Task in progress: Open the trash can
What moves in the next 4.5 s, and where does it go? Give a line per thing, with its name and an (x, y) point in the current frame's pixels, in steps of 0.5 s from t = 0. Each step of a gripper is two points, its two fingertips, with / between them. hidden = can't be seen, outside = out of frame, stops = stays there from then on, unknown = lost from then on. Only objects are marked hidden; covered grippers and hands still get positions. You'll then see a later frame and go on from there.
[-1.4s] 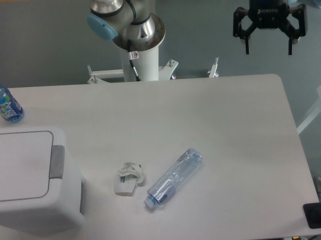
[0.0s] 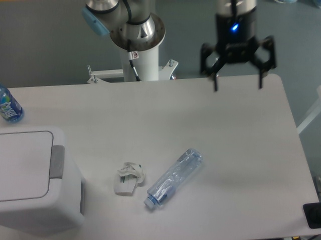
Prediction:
gripper: (262, 90)/(221, 94) (212, 129)/(172, 134) (168, 157)/(127, 163) (126, 163)/(84, 168) (114, 167)/(74, 172) (109, 168)/(68, 172) (107, 169)/(66, 173) (105, 172)/(65, 176) (105, 172)/(65, 176) (155, 156)/(112, 166)

